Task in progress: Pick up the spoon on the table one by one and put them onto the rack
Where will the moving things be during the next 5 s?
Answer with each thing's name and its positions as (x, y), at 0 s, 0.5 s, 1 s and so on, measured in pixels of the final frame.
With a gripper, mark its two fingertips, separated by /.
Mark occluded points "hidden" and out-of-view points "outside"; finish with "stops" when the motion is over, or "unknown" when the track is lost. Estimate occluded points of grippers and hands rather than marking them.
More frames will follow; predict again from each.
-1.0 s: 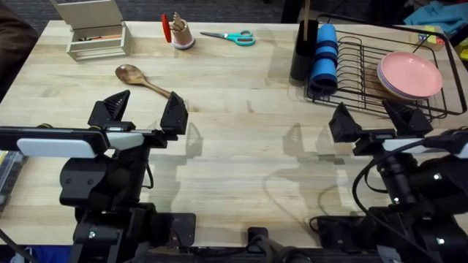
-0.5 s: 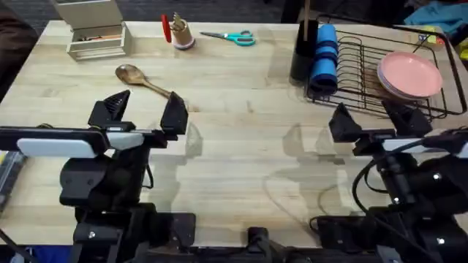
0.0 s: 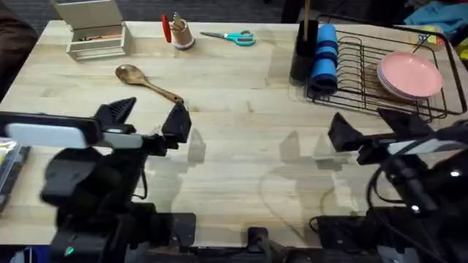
left gripper: (135, 98)/(180, 102) (116, 71)/(168, 74) (118, 28)/(170, 26) (119, 17)/(171, 14) (113, 23)/(160, 12) (105, 48)/(152, 22) (110, 66)/(153, 41) (123, 85)/(161, 61) (133, 93)/(164, 71) (141, 88)/(153, 79) (142, 86)/(150, 81)
right gripper: (337, 113)/(377, 109) (364, 72)/(413, 67) (381, 22)/(434, 16) (380, 20)/(434, 15) (380, 20)/(434, 15) (378, 22)/(431, 16) (367, 29)/(416, 24) (363, 31)/(409, 27) stops

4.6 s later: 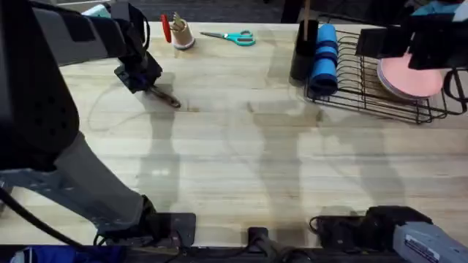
wooden spoon: (148, 85) (148, 88) (145, 85) (132, 58) (169, 12) (241, 4) (271, 3) (297, 11) (304, 22) (303, 30) (301, 30)
left gripper: (143, 86)/(150, 81) (142, 85)/(150, 81) (139, 80)/(147, 77) (127, 54)/(135, 51) outside outside outside outside (303, 9)/(312, 13) (297, 15)/(315, 23) (286, 13)/(320, 27)

